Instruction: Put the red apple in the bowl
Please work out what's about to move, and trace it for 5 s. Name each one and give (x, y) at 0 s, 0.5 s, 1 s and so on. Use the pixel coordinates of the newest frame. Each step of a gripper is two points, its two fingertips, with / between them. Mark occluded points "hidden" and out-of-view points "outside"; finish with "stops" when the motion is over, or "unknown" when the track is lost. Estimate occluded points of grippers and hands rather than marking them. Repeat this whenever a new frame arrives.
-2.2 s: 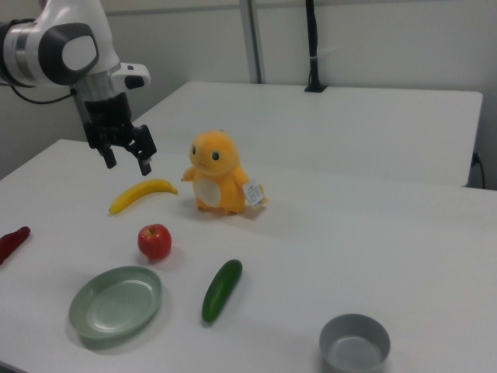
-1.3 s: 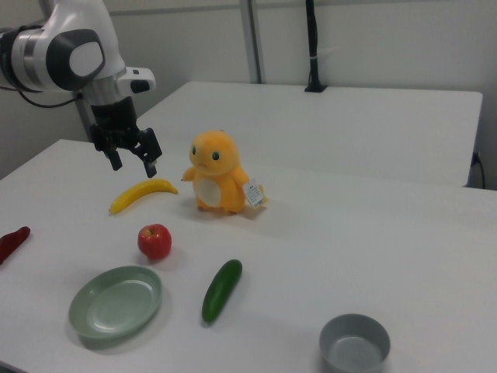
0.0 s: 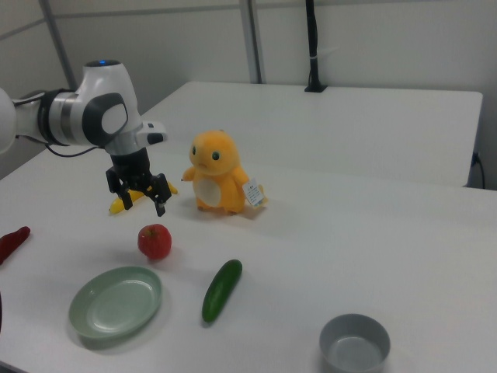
red apple: (155, 242) (155, 242) (155, 242) (153, 241) (152, 241) (153, 241) (154, 234) (157, 212) (155, 202) (192, 201) (255, 241)
gripper: (159, 214)/(130, 208) (161, 226)/(131, 222) (160, 234)/(130, 231) (162, 235)/(132, 232) (162, 238)/(132, 235) (160, 240)/(138, 238) (160, 237)/(139, 235) (165, 211)/(143, 209) (159, 201)/(137, 199) (195, 200)/(174, 195) (278, 241)/(256, 229)

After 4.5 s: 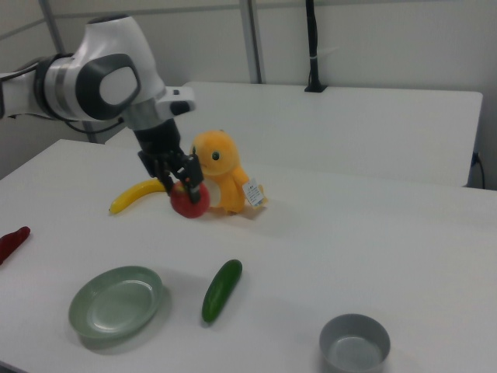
red apple: (189, 199) (253, 239) (316, 279) (355, 309) (356, 324) (358, 339) (360, 347) stops
gripper: (193, 199)/(172, 194) (275, 238)/(253, 227) (343, 294)/(315, 279) (362, 313)/(334, 299) (353, 325)/(326, 311) (357, 326)/(319, 306) (357, 319)/(319, 299) (309, 244)/(277, 227) (211, 188)/(184, 174) (162, 176)/(136, 165) (162, 175)/(131, 167)

